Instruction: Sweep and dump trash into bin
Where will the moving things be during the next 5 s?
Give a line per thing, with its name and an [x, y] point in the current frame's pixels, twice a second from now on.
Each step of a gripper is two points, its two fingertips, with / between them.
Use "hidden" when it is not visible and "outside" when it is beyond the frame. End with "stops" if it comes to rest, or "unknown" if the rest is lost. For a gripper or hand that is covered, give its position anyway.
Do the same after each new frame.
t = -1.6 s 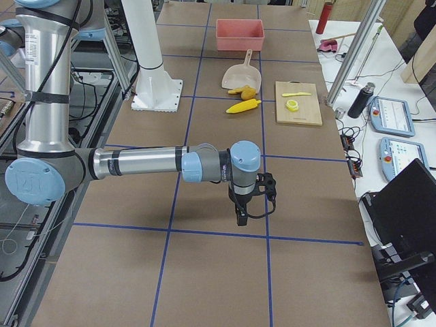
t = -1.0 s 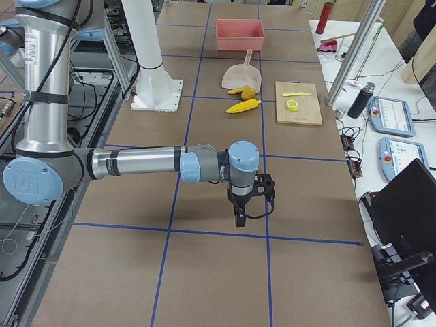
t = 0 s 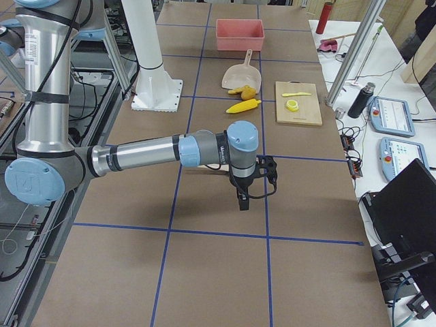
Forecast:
beige hand brush with black bristles: [231, 168] [231, 168] [231, 168] [231, 168] [231, 168] [231, 168] [231, 168] [232, 165] [234, 156] [241, 139] [249, 121]
robot's left gripper: outside/[231, 4] outside/[231, 4] outside/[231, 4] outside/[231, 4] outside/[232, 4] outside/[235, 3] [241, 3]/[236, 7] [246, 22]/[237, 25] [247, 36]/[236, 38] [252, 40]/[241, 42] [252, 46]/[239, 47]
robot's right gripper: [239, 186]/[242, 209] [237, 154]/[237, 174] [228, 156]/[230, 173] [225, 155]/[226, 172] [219, 153]/[219, 170] [216, 157]/[216, 173] [215, 160]/[214, 173] [213, 166]/[213, 170] [216, 154]/[215, 158] [227, 132]/[227, 136] [233, 120]/[234, 122]

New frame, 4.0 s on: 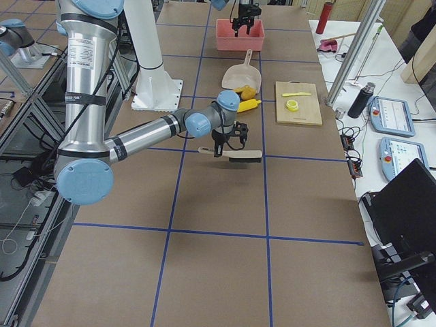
beige hand brush with black bristles: [234, 155] [242, 137] [250, 119] [243, 115] [237, 110] [236, 104] [235, 95] [234, 86] [232, 82] [231, 84] [230, 85]
yellow toy corn cob: [243, 106] [243, 106] [243, 106] [244, 106] [244, 104] [242, 98] [241, 91] [240, 83] stops
brown toy potato: [248, 94] [248, 94] [248, 94] [248, 94] [248, 94] [248, 91] [248, 84] [249, 77] [249, 73] stops
tan toy ginger root: [238, 90] [238, 90] [238, 90] [238, 90] [238, 90] [238, 89] [238, 83] [237, 77] stops
robot's left gripper: [247, 36]/[237, 38] [252, 40]/[241, 43] [252, 46]/[239, 47] [252, 54]/[239, 54] [255, 57]/[242, 58] [253, 61]/[241, 61] [251, 63]/[242, 62] stops
robot's right gripper: [217, 152]/[217, 156] [227, 131]/[228, 134] [233, 119]/[234, 121] [227, 113]/[228, 115] [222, 110]/[223, 112] [221, 104]/[222, 106] [219, 99]/[221, 101] [218, 88]/[219, 91] [218, 78]/[218, 81] [217, 80]/[218, 84] [215, 83]/[215, 87]

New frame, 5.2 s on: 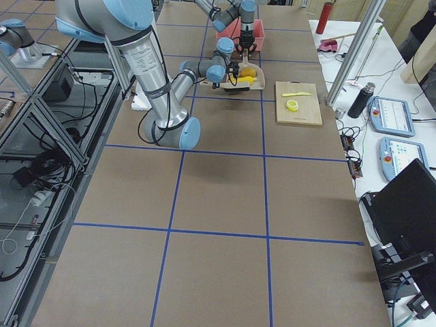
beige hand brush with black bristles: [230, 86] [227, 88] [224, 90] [223, 94] [224, 98] [224, 102] [225, 106] [226, 110] [224, 132] [222, 150] [219, 167]
beige dustpan: [245, 74] [246, 74] [246, 74] [247, 74] [249, 75] [250, 73] [253, 69] [255, 63] [259, 39] [252, 25] [245, 10]
yellow toy corn cob: [241, 81] [241, 82] [242, 82] [242, 84] [243, 85] [245, 83] [248, 78] [252, 71] [257, 47] [252, 32] [246, 17]
brown toy potato: [248, 73] [248, 73] [249, 73] [250, 73] [251, 74] [251, 72] [253, 67] [255, 61] [257, 37] [249, 22] [241, 8]
tan toy ginger root: [236, 74] [237, 75] [237, 75] [238, 76] [239, 77] [240, 76] [241, 72] [243, 67] [248, 44] [242, 28] [237, 13]
robot's left gripper: [247, 61]/[243, 61] [247, 61]/[242, 61] [248, 61]/[243, 61] [249, 62]/[244, 62] [250, 62]/[244, 62] [250, 62]/[245, 62] [250, 61]/[245, 62] [251, 51]/[246, 52] [250, 26]/[246, 27] [244, 7]/[241, 8] [230, 0]/[227, 2]
robot's right gripper: [214, 85]/[214, 89] [209, 88]/[209, 92] [207, 89]/[208, 93] [207, 92]/[207, 96] [207, 96]/[207, 100] [208, 100]/[207, 103] [208, 103]/[207, 106] [208, 109]/[208, 112] [204, 132]/[204, 136] [199, 156]/[199, 161] [200, 166]/[200, 170]

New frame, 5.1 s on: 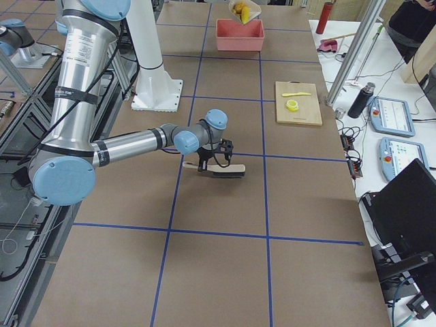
beige dustpan: [244, 8] [241, 9] [237, 10] [234, 10] [230, 10] [232, 29] [234, 49] [236, 68] [234, 71] [232, 74] [231, 74]
yellow toy corn cob: [245, 15] [244, 18] [245, 21] [249, 28] [253, 34] stops
tan toy ginger root: [236, 11] [235, 14] [233, 19] [231, 28] [228, 36] stops
robot's left gripper: [229, 0]/[226, 2] outside/[221, 0] outside outside outside outside/[230, 1] [242, 32]/[237, 32] [243, 52]/[237, 51] [240, 54]/[232, 53] [251, 45]/[236, 44] [256, 21]/[245, 24]
robot's right gripper: [200, 166]/[200, 171] [200, 168]/[200, 172] [200, 169]/[200, 173] [202, 167]/[201, 173] [204, 159]/[203, 175] [222, 153]/[220, 170] [238, 163]/[240, 181] [241, 180]/[241, 201] [233, 187]/[231, 209] stops

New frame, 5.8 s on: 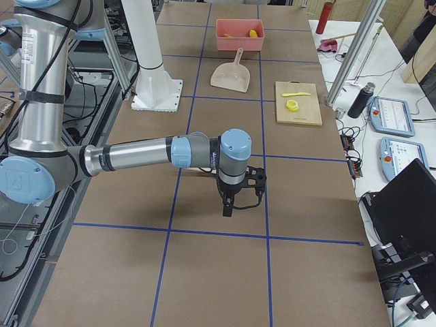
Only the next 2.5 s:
robot's left gripper: outside/[241, 2] outside/[238, 5] [238, 1]/[238, 5] [236, 2]/[237, 6] outside/[237, 4] outside/[236, 1]

